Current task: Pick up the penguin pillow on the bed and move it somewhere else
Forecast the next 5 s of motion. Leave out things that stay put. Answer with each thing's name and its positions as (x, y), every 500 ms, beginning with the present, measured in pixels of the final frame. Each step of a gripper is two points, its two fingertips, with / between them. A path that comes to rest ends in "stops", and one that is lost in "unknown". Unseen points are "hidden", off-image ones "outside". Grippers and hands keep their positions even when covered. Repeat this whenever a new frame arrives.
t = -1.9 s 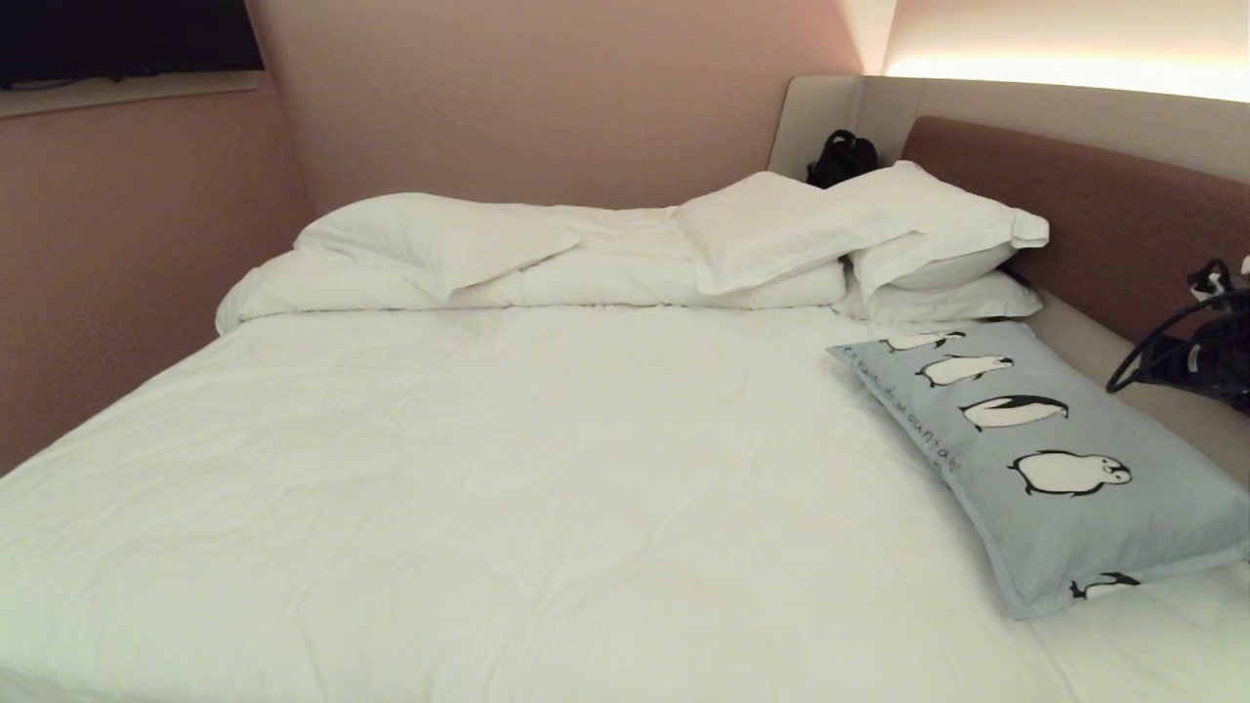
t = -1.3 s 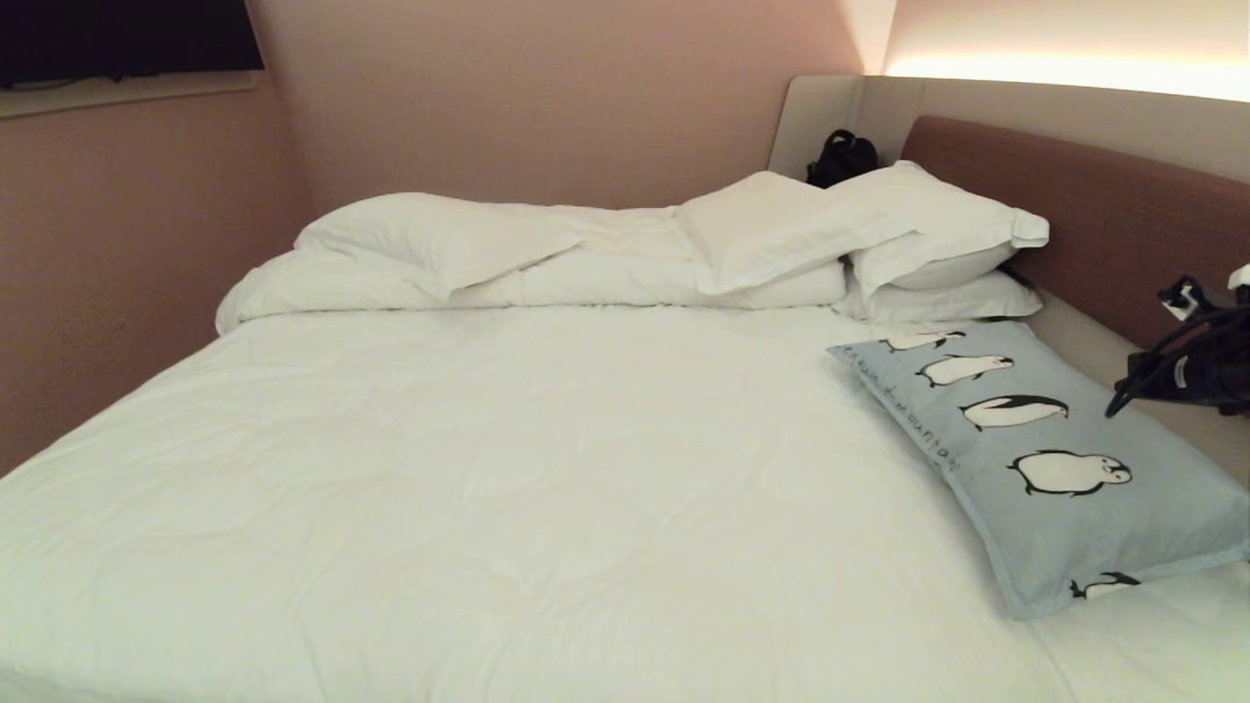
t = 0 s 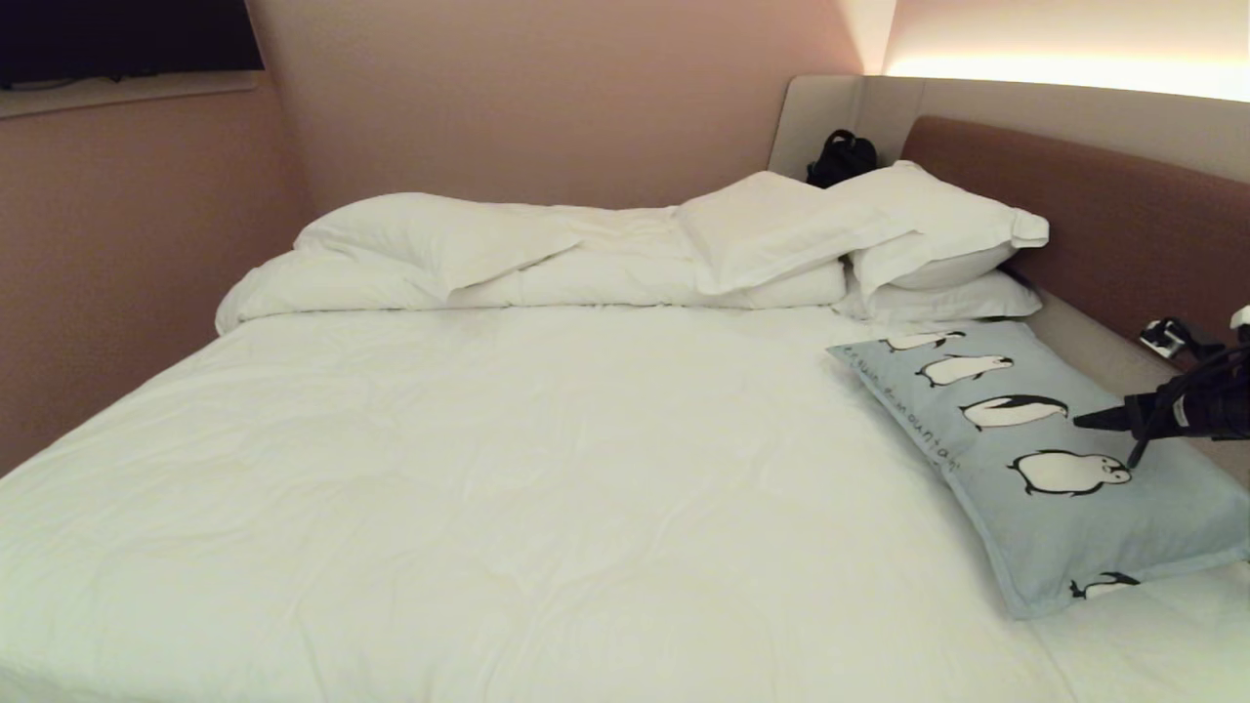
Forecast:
blue penguin pillow: (1041, 453) (1041, 456) (1041, 459) (1041, 460) (1040, 457) (1039, 453) (1042, 445) (1051, 434) (1064, 425) (1076, 425) (1085, 432)
robot's right gripper: (1061, 410)/(1117, 402) (1046, 422)/(1102, 411) (1033, 457)/(1086, 443) (1017, 481)/(1070, 466) (1015, 490)/(1058, 477) (1026, 482)/(1050, 475) (1048, 447)/(1054, 446) (1069, 404)/(1070, 404) (1094, 382)/(1095, 382) (1138, 362)/(1138, 362) (1145, 388)/(1146, 388)

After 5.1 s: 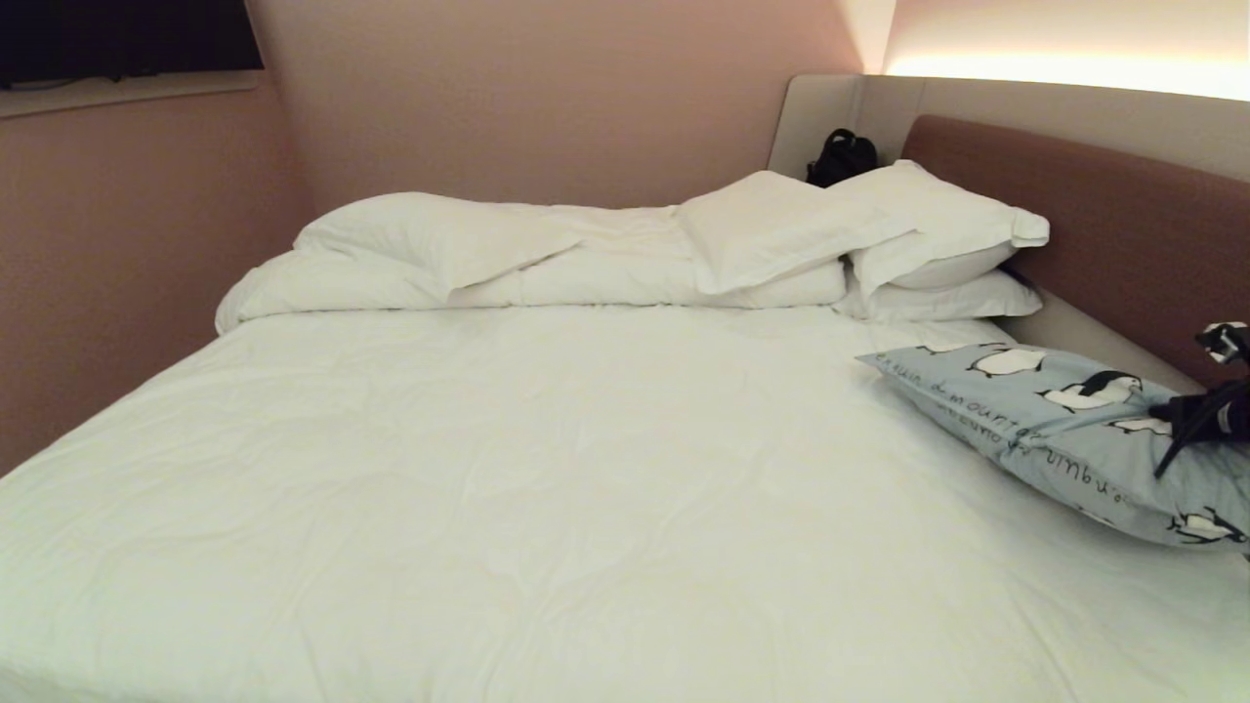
blue penguin pillow: (1088, 434) (1080, 463) (1082, 476) (1084, 480) stops
robot's right gripper: (1141, 403)/(1142, 403) (1118, 431)/(1144, 422) (1125, 386)/(1179, 363) (1031, 353)/(1086, 334) (1010, 370)/(1052, 362) (1029, 362)/(1030, 362) (1017, 364)/(1017, 364) (990, 375)/(1025, 367) (972, 385)/(1024, 374) (970, 396)/(1028, 383) (978, 411)/(1008, 403)

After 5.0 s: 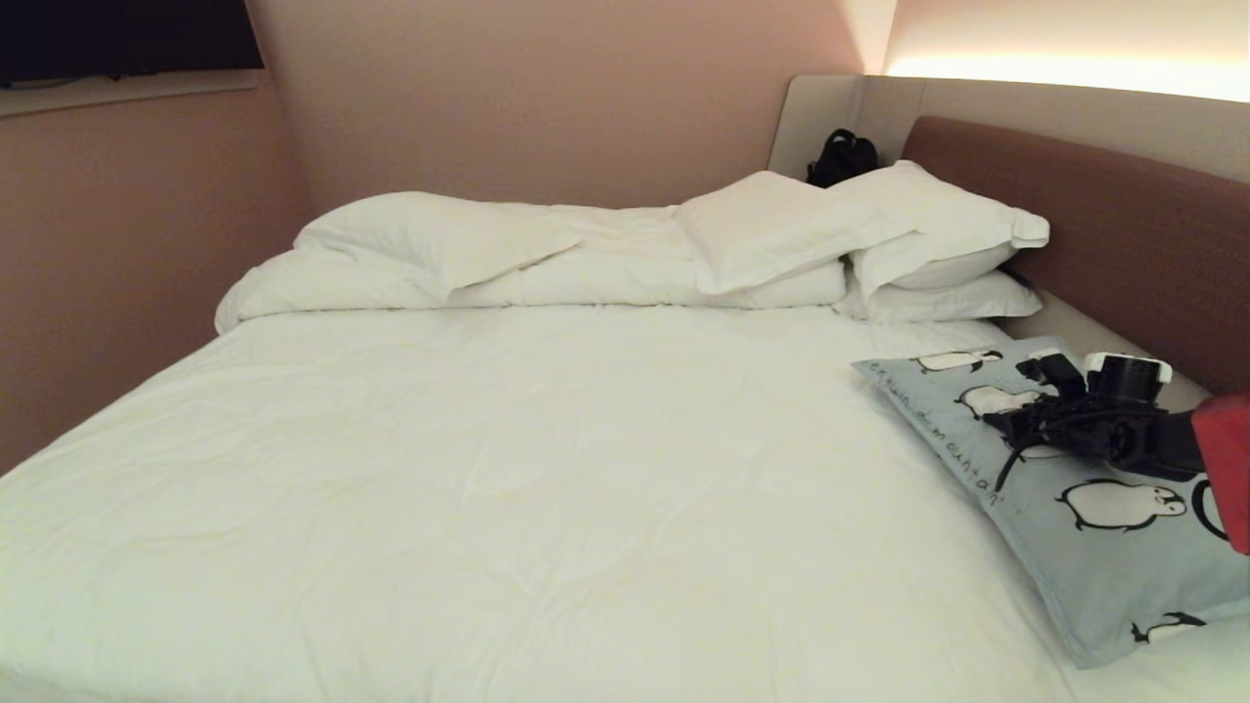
blue penguin pillow: (1078, 486) (1074, 483) (1089, 466) (1108, 453) (1122, 440) (1123, 442) (1123, 448) (1114, 450) (1096, 453) (1081, 464) (1072, 471)
robot's right gripper: (978, 411)/(1008, 403) (989, 409)/(989, 409) (1013, 375)/(1013, 375) (1053, 350)/(1053, 350) (1075, 335)/(1075, 335) (1073, 346)/(1073, 346) (1073, 365)/(1074, 365) (1064, 368)/(1085, 361) (1055, 359)/(1113, 340) (1066, 303)/(1141, 284) (1077, 276)/(1116, 272)

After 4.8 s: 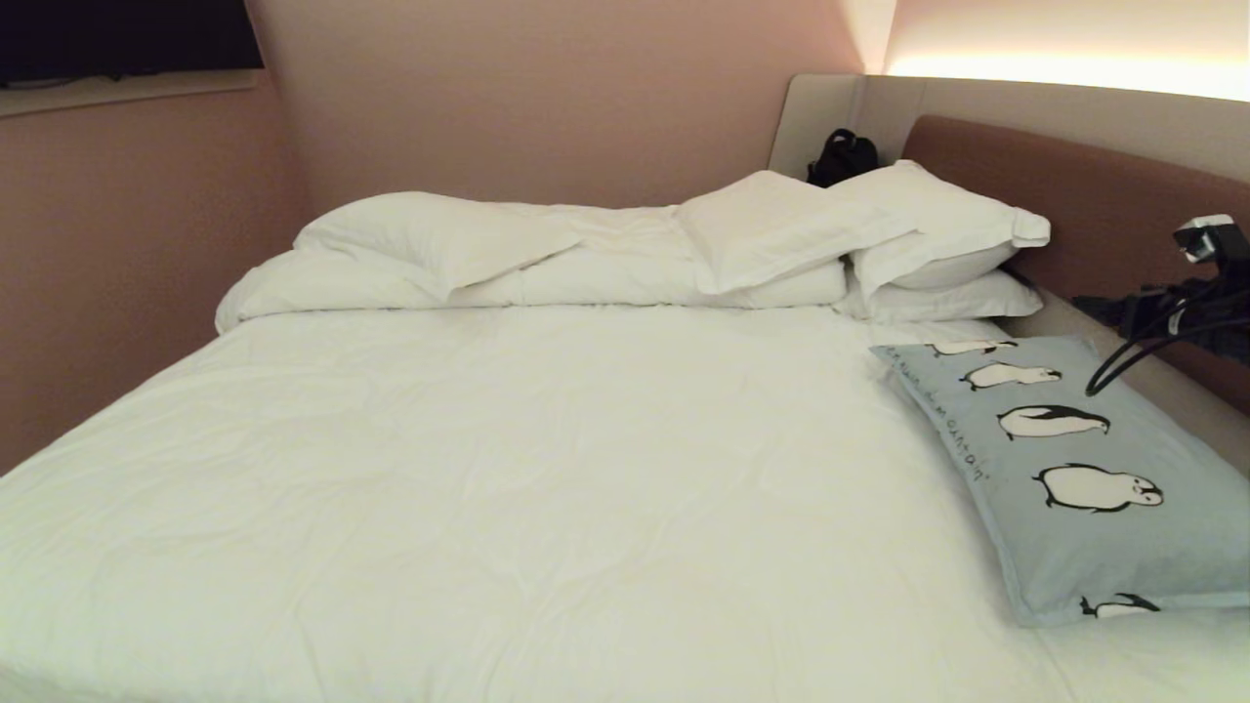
robot's right gripper: (1067, 288)/(1128, 278) (1100, 260)/(1101, 260) (1158, 319)/(1158, 319) (1215, 424)/(1215, 424) (1241, 467)/(1241, 467) outside outside outside outside outside outside

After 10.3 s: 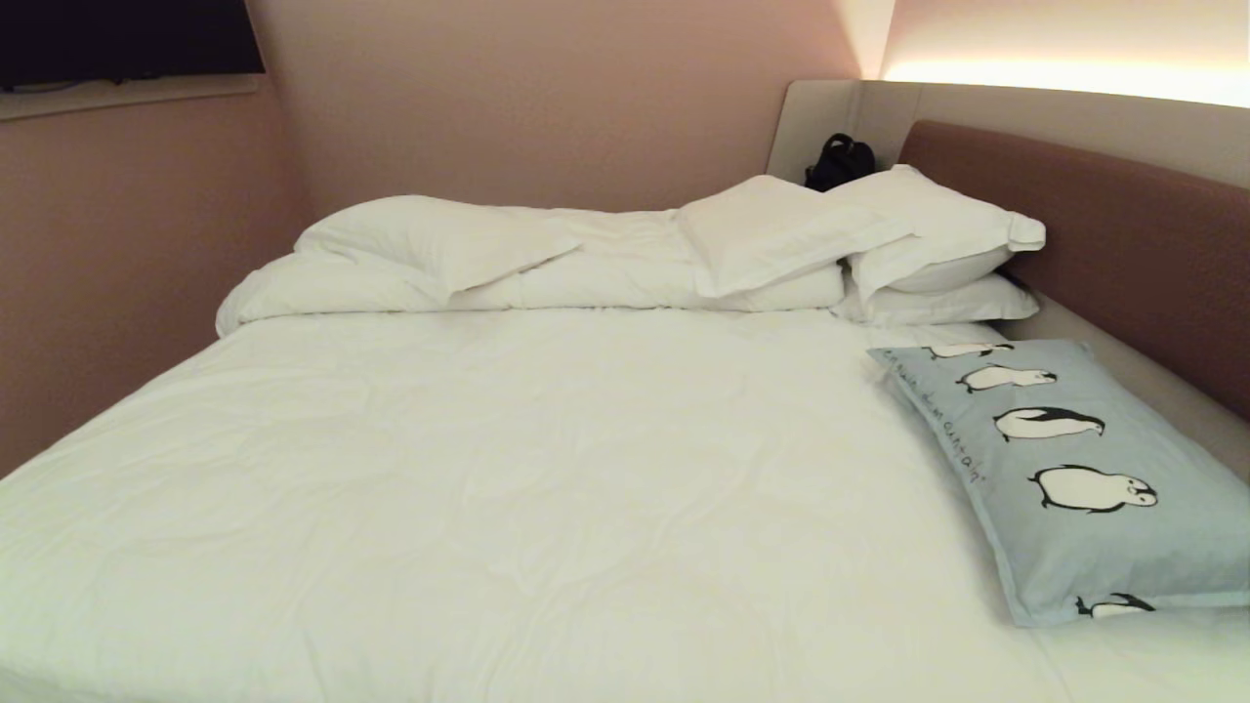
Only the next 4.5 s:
robot's right gripper: outside outside outside outside outside outside (1234, 567)/(1234, 567) (1143, 427)/(1144, 427) (1101, 403)/(1101, 403) (1101, 398)/(1101, 398)

